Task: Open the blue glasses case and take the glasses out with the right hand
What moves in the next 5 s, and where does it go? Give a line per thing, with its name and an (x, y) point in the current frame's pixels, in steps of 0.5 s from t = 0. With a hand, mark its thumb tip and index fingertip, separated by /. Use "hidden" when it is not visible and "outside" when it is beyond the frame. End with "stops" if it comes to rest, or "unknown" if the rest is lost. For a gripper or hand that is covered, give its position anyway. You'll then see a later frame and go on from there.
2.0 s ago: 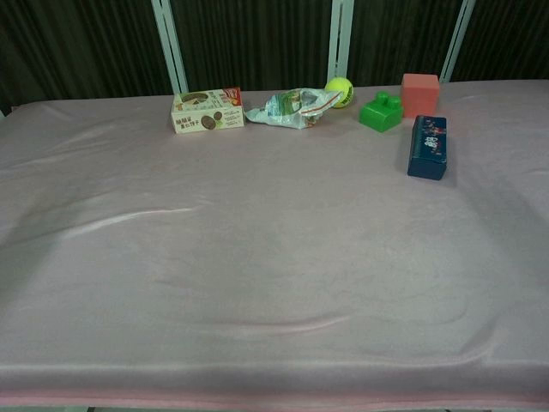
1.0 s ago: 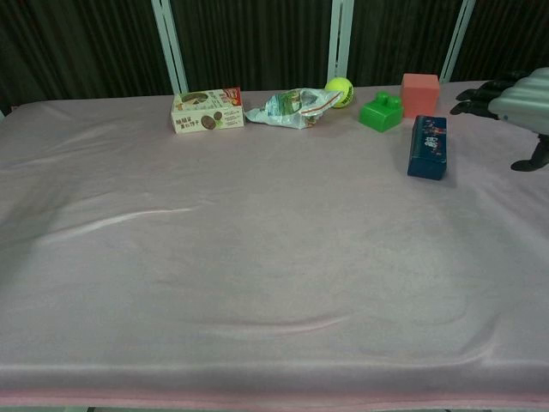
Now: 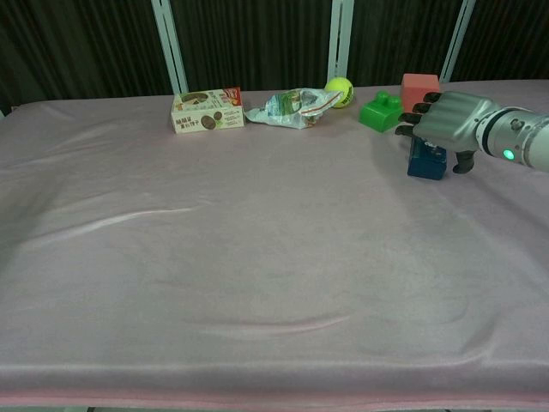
blue glasses case: (427, 148) (428, 150) (408, 162) (380, 168) (381, 166) stops
right robot hand: (456, 170)/(396, 132) (444, 173)/(410, 151) (414, 185)/(390, 157) (372, 186)/(359, 157) (376, 172)/(358, 135) (398, 159)/(369, 112) (412, 161)/(391, 124) (411, 172)/(394, 144) (410, 169)/(398, 151) (409, 166)/(403, 152) (409, 161)/(404, 152)

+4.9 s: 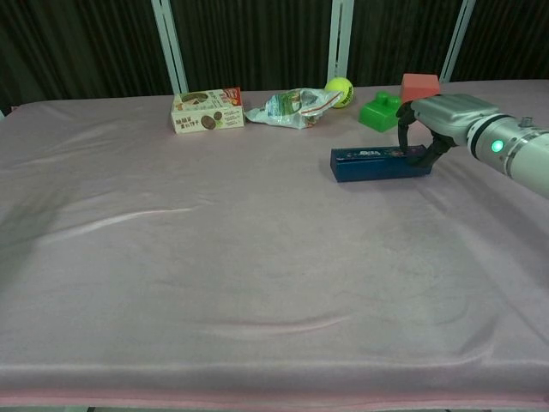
blue glasses case: (381, 163) (380, 163) (377, 163) (376, 163) (376, 163) (370, 165) (353, 173) (373, 200) (409, 208) (419, 201) (419, 201)
wire-frame glasses: hidden hidden hidden hidden hidden hidden hidden (398, 201) (412, 192) (411, 182) (412, 182)
right robot hand: (409, 162)/(404, 152) (408, 154)/(405, 151) (397, 140)/(385, 100) (383, 145)/(365, 107) (370, 167)/(350, 147) (354, 183)/(334, 164) (346, 200)/(327, 183) (434, 230)/(406, 212) (468, 204)/(444, 191) (436, 183)/(416, 170) (435, 155)/(418, 143)

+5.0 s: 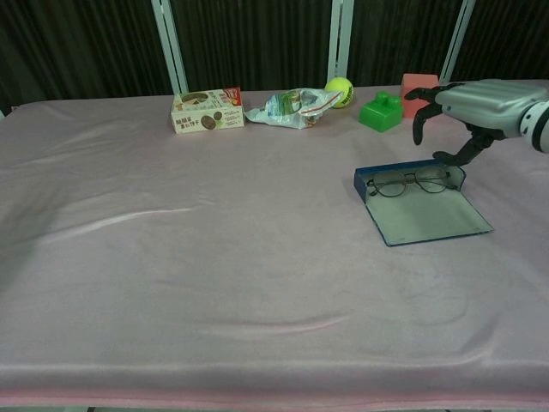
blue glasses case: (419, 201) (419, 201) (419, 201) (420, 201) (417, 198) (400, 175) (398, 173) (425, 159) (454, 170) stops
wire-frame glasses: (412, 182) (412, 182) (412, 182) (413, 183) (409, 180) (399, 160) (414, 203) (419, 216) stops
right robot hand: (435, 155)/(418, 143) (413, 170)/(398, 157) (410, 172)/(399, 161) (409, 173)/(400, 163) (406, 170)/(396, 160) (396, 141)/(387, 129) (395, 140)/(386, 127) (424, 126)/(416, 113) (443, 146)/(432, 129) (420, 166)/(400, 140) (430, 207)/(412, 187)

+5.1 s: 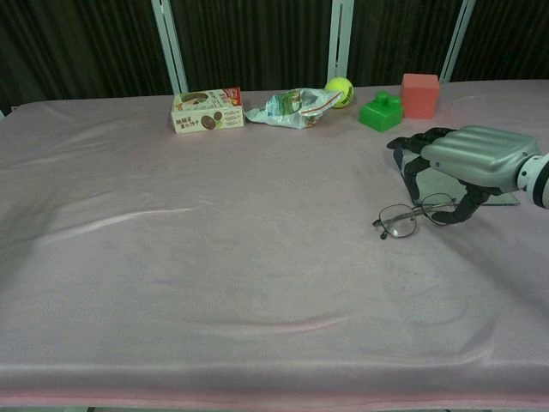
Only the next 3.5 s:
wire-frame glasses: (419, 216) (418, 215) (417, 217) (389, 215) (269, 212) (243, 213) stops
right robot hand: (433, 216)/(416, 198) (416, 215)/(408, 205) (414, 212)/(412, 207) (388, 210)/(387, 206) (268, 209)/(268, 203) (240, 208)/(239, 199) (379, 181)/(354, 134) (547, 170)/(520, 124)

